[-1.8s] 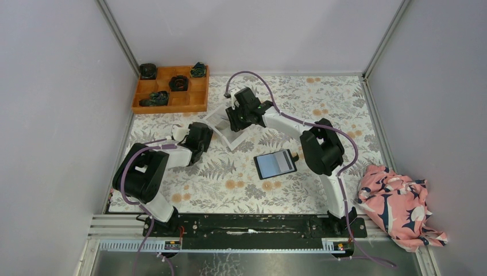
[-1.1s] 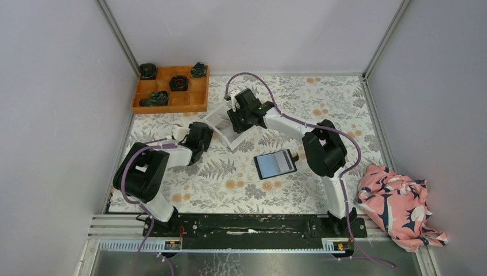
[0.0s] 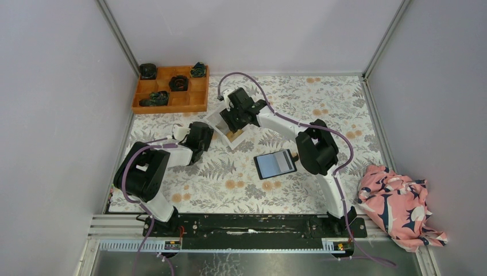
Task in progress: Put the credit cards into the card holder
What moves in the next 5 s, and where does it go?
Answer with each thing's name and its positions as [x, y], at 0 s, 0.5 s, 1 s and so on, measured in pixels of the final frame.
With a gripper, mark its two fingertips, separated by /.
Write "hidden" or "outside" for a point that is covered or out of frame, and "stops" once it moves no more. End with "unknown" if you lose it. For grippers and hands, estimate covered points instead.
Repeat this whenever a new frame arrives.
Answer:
silver printed credit card: [222, 122] [222, 122] [222, 122] [222, 122] [222, 122] [222, 122] [223, 121] [225, 118] [227, 115] [231, 113] [240, 138]
robot's left gripper: [208, 139]/[211, 129] [208, 139]/[211, 129] [208, 139]/[211, 129] [208, 139]/[211, 129] [208, 139]/[211, 129] [208, 139]/[211, 129] [208, 139]/[211, 129] [208, 139]/[211, 129] [205, 141]/[210, 128] [197, 139]/[205, 125] [204, 141]/[216, 131]
robot's right gripper: [231, 129]/[239, 123] [217, 115]/[226, 109] [217, 118]/[225, 114] [218, 117]/[221, 116] [218, 117]/[221, 116] [217, 117]/[220, 115] [219, 115]/[220, 115] [224, 111]/[224, 111] [232, 111]/[232, 111] [233, 109]/[233, 109] [246, 134]/[246, 134]

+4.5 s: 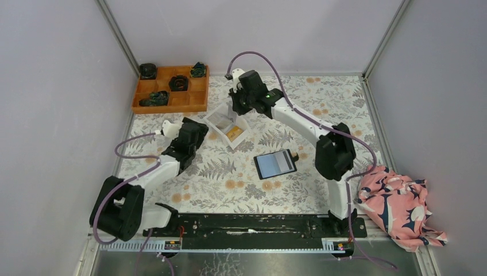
silver printed credit card: [231, 113] [240, 139] [249, 166] [250, 173] [250, 174] [250, 174] [250, 170] [257, 169] [257, 163] [260, 162] [264, 163]
robot's left gripper: [197, 139]/[205, 125] [205, 141]/[217, 132] [225, 148]/[234, 150] [240, 161]/[243, 169] [245, 167]/[246, 174] [247, 173]/[247, 173] [248, 166]/[248, 166] [256, 161]/[256, 161] [255, 157]/[255, 157] [259, 157]/[259, 157] [259, 159]/[262, 157]
robot's right gripper: [234, 109]/[234, 109] [247, 136]/[247, 136] [256, 160]/[256, 160] [257, 166]/[257, 166] [255, 168]/[255, 168] [254, 169]/[254, 169] [256, 163]/[260, 161] [263, 162]/[268, 160] [265, 162]/[271, 160] [263, 160]/[267, 160] [265, 158]/[265, 158]

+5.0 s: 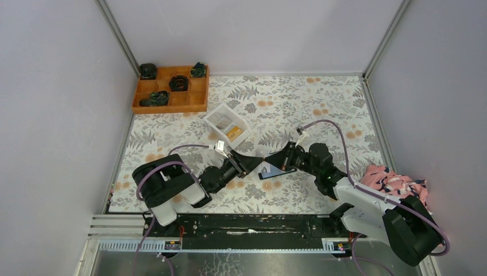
silver printed credit card: [265, 163] [274, 162] [282, 161] [282, 161] [281, 161] [281, 161] [280, 161] [279, 162] stops
robot's left gripper: [259, 159]/[262, 157] [255, 163]/[259, 160] [256, 165]/[258, 164] [257, 168]/[258, 167] [259, 169]/[260, 169] [260, 169]/[260, 169] [260, 169]/[260, 169] [260, 169]/[260, 169] [259, 168]/[259, 168] stops
robot's right gripper: [266, 158]/[266, 158] [274, 154]/[274, 154] [282, 158]/[282, 158] [282, 158]/[282, 158] [281, 158]/[281, 158] [281, 159]/[281, 159] [280, 159]/[280, 159] [280, 159]/[280, 159] stops

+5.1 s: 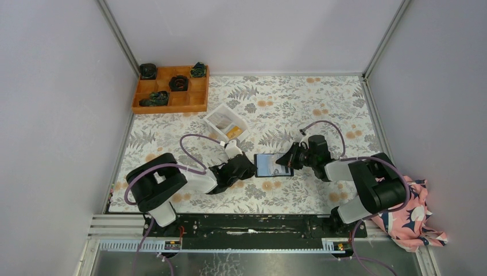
silver printed credit card: [277, 165] [273, 164] [271, 164] stops
robot's left gripper: [255, 167]/[255, 167] [256, 166]/[256, 166] [256, 166]/[256, 166] [256, 166]/[256, 166] [255, 167]/[255, 167] [242, 164]/[244, 163] [209, 149]/[221, 139] [201, 150]/[211, 139] [204, 143]/[213, 132] stops
robot's right gripper: [277, 161]/[277, 161] [274, 162]/[274, 162] [266, 161]/[269, 162] [271, 162]/[277, 163] [275, 163]/[282, 163] [268, 142]/[276, 142] [240, 113]/[247, 110] [222, 111]/[229, 107] [218, 116]/[224, 112] [215, 119]/[221, 116] [216, 116]/[219, 115]

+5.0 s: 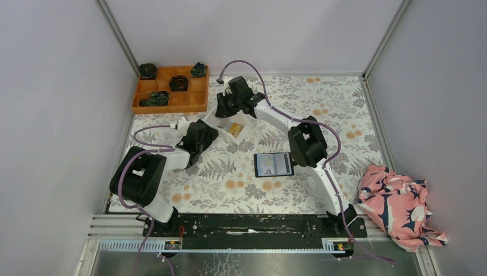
silver credit card with black stripe: [222, 120] [223, 119] [227, 114] [239, 112] [244, 133] [250, 155] [255, 175] [252, 170] [249, 166] [253, 164] [252, 162]
robot's left gripper: [206, 141]/[215, 130] [206, 141]/[215, 130] [204, 140]/[214, 130] [211, 136]/[221, 129] [235, 146]/[242, 149] [247, 163]/[251, 169] [251, 168]/[254, 173] [253, 171]/[253, 171] [249, 162]/[249, 162] [253, 157]/[253, 157] [252, 158]/[252, 158]
robot's right gripper: [216, 116]/[218, 115] [218, 111]/[219, 111] [229, 109]/[229, 109] [243, 108]/[243, 108] [263, 147]/[263, 147] [263, 162]/[263, 162] [259, 167]/[259, 167] [258, 168]/[258, 168] [261, 158]/[267, 154] [279, 152]/[279, 152] [283, 153]/[283, 153]

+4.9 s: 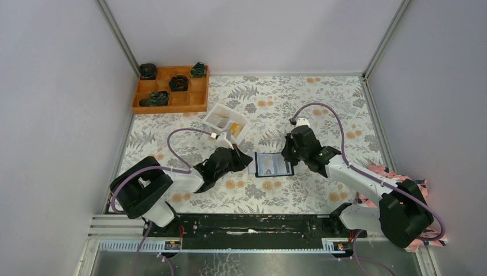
silver credit card with black stripe: [252, 162] [252, 162] [252, 162] [254, 162] [257, 162] [268, 162] [274, 165] [270, 165] stops
robot's left gripper: [252, 158]/[252, 158] [252, 157]/[252, 157] [251, 158]/[251, 158] [253, 158]/[253, 158] [256, 158]/[256, 158] [267, 158]/[267, 158] [274, 161]/[274, 161] [269, 159]/[269, 159] stops

